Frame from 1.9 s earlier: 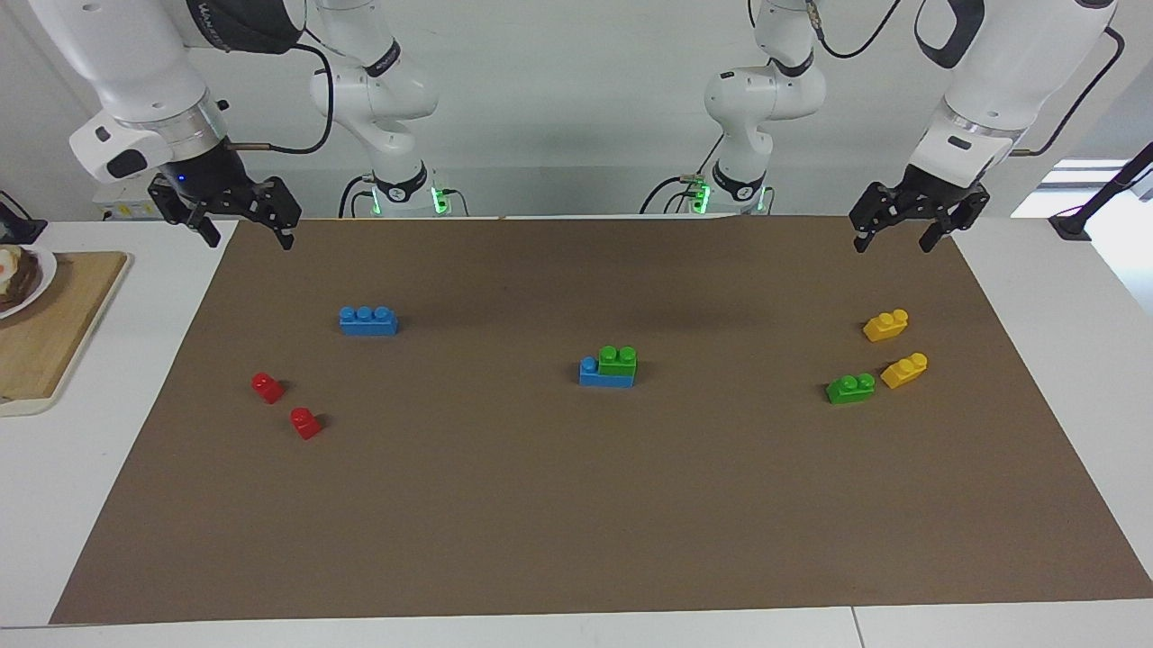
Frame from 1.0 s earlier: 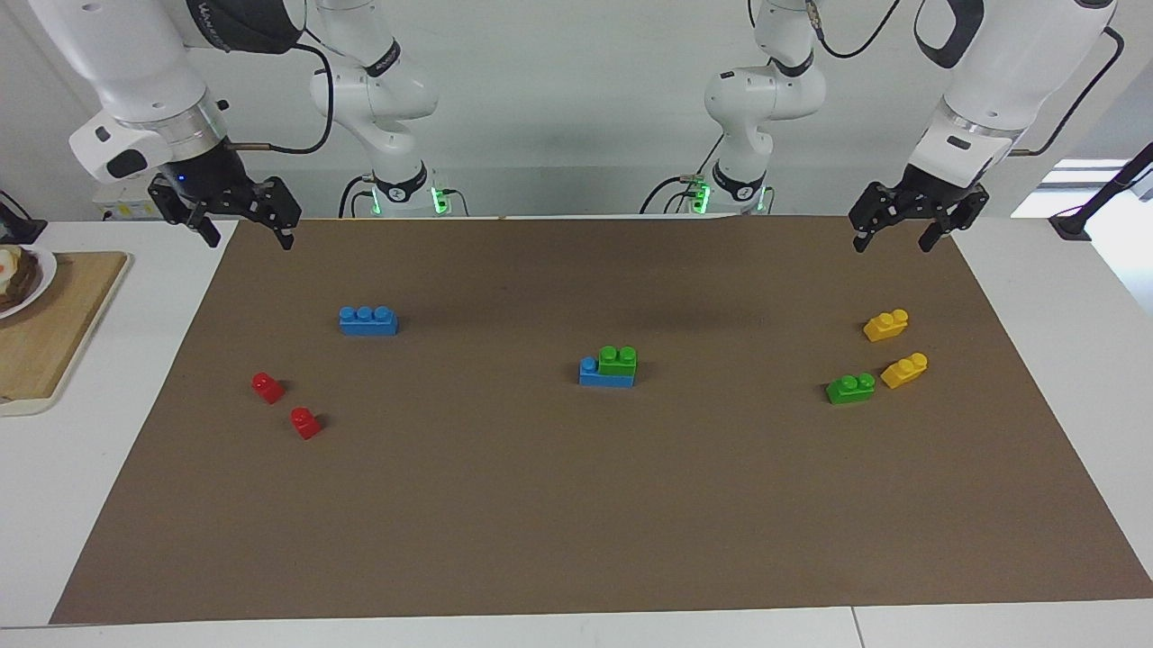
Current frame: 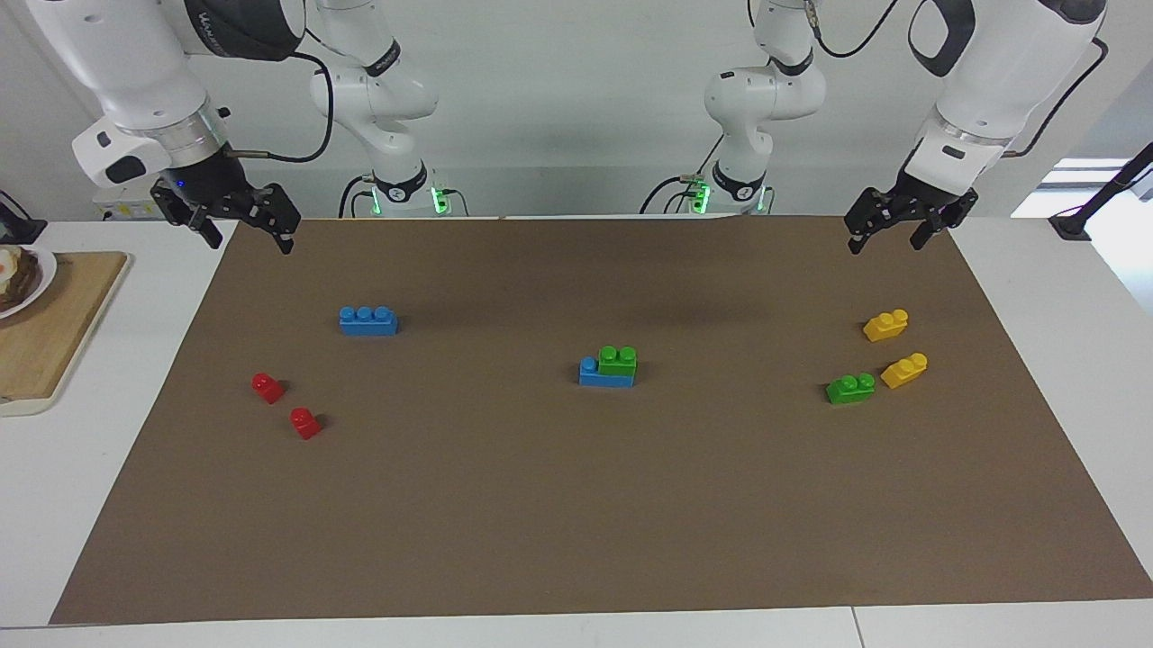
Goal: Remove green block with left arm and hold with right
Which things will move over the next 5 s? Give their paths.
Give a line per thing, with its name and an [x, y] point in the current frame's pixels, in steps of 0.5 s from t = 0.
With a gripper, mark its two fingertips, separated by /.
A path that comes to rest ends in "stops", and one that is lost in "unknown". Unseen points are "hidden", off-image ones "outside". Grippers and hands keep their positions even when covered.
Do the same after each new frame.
robot's left gripper: [858, 248]/[916, 243] [845, 257]/[896, 243] [833, 263]/[870, 240] [825, 265]/[848, 236] [774, 264]/[789, 228] [742, 275]/[752, 236] [715, 309]/[718, 267] [680, 348]/[674, 304] [678, 350]/[668, 305] [679, 350]/[668, 305] [664, 350]/[655, 305]
robot's right gripper: [220, 244]/[286, 249] [235, 237]/[291, 254] [325, 228]/[337, 270] [402, 261]/[405, 308] [464, 287]/[462, 336] [499, 303]/[499, 348] [527, 317]/[527, 361] [551, 326]/[552, 368] [566, 338]/[566, 379] [571, 346]/[571, 386] [579, 351]/[581, 391]

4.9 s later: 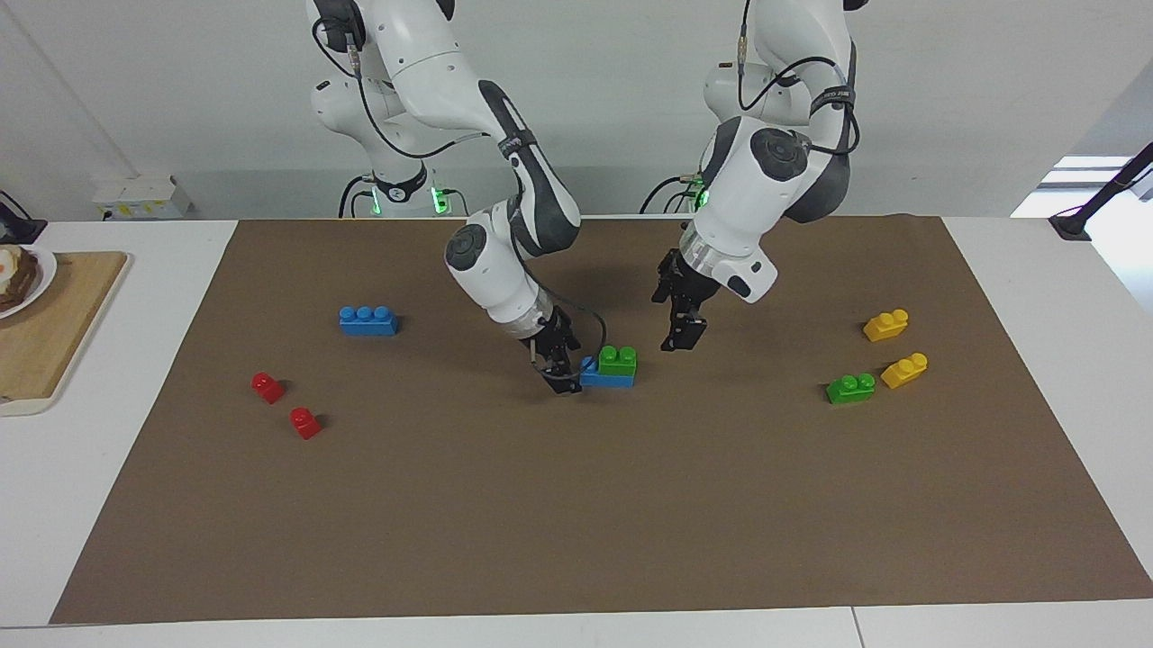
green block: [618, 360] [618, 360] [618, 360] [618, 360] [618, 360] [618, 360] [618, 360] [618, 359] [618, 355] [640, 337] [697, 294]
long blue block: [607, 373] [607, 373] [607, 373] [607, 373] [607, 373] [607, 374] [607, 374] [607, 374] [607, 374] [605, 377] [588, 391]
robot's left gripper: [669, 349]/[659, 304] [659, 354]/[650, 310] [662, 355]/[651, 311] [658, 356]/[645, 312] [632, 365]/[623, 322] [626, 371]/[616, 328] [623, 373]/[612, 331] [619, 373]/[610, 337] [618, 369]/[614, 353] [650, 338]/[649, 321] [686, 296]/[696, 282]
robot's right gripper: [577, 351]/[578, 391] [587, 351]/[588, 390] [590, 356]/[591, 395] [591, 362]/[591, 395] [593, 375]/[593, 390] [593, 375]/[593, 390] [593, 375]/[593, 390] [593, 375]/[593, 390] [593, 375]/[593, 390] [593, 375]/[593, 390] [577, 391]/[577, 406]

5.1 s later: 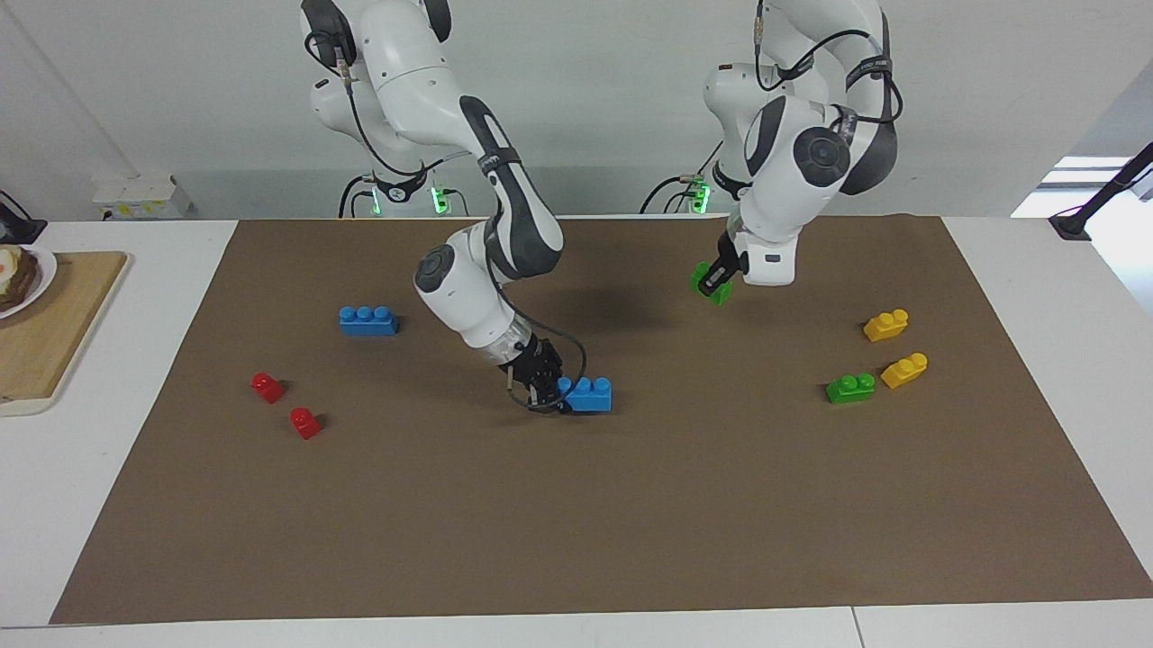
green block: [712, 283] [791, 292] [824, 298] [821, 318] stops
long blue block: [584, 394] [518, 402] [462, 388] [404, 383] [391, 381] stops
robot's left gripper: [704, 293]/[715, 281] [792, 296]/[807, 291] [813, 296]/[830, 295] [810, 318]/[827, 317] [812, 328]/[828, 327] [807, 329]/[832, 328] [825, 318]/[872, 315] [855, 277]/[908, 274] [862, 259]/[917, 254] [870, 275]/[926, 271] [859, 274]/[917, 271]
robot's right gripper: [567, 396]/[567, 412] [495, 404]/[495, 421] [438, 385]/[436, 402] [385, 381]/[382, 398] [380, 378]/[378, 394] [380, 378]/[380, 394] [381, 369]/[380, 400] [370, 349]/[368, 392] [342, 337]/[341, 381] [309, 326]/[336, 358] [274, 281]/[334, 285]

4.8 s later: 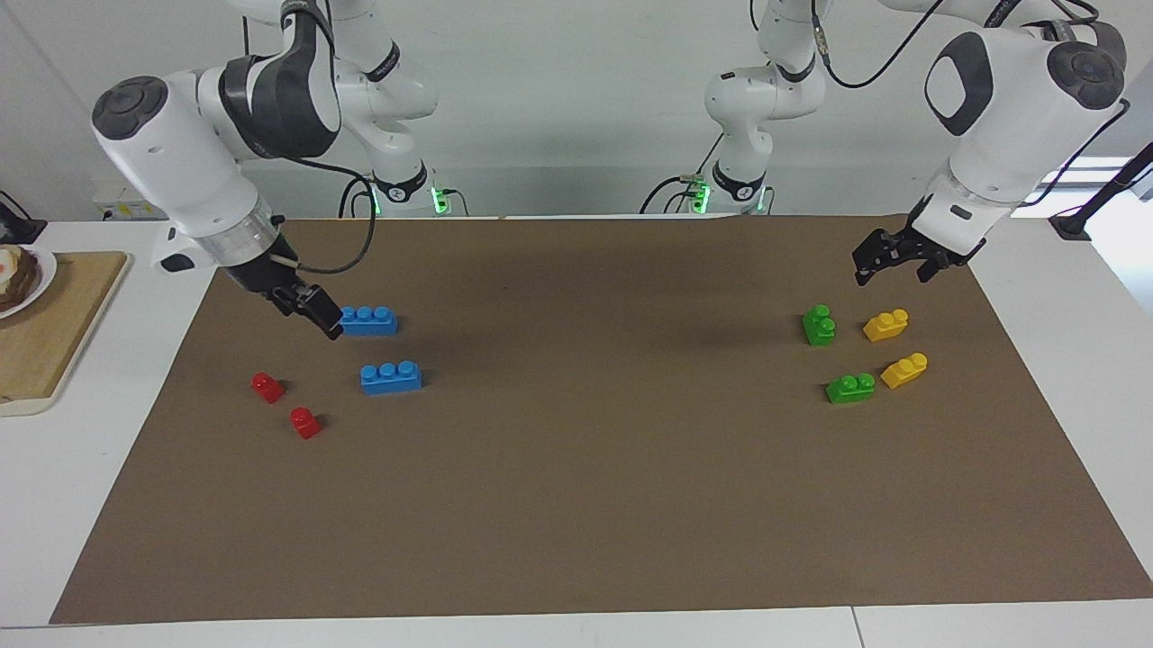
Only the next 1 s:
robot's right gripper: [284, 298]/[336, 311] [260, 261]/[324, 259] [254, 246]/[320, 244]

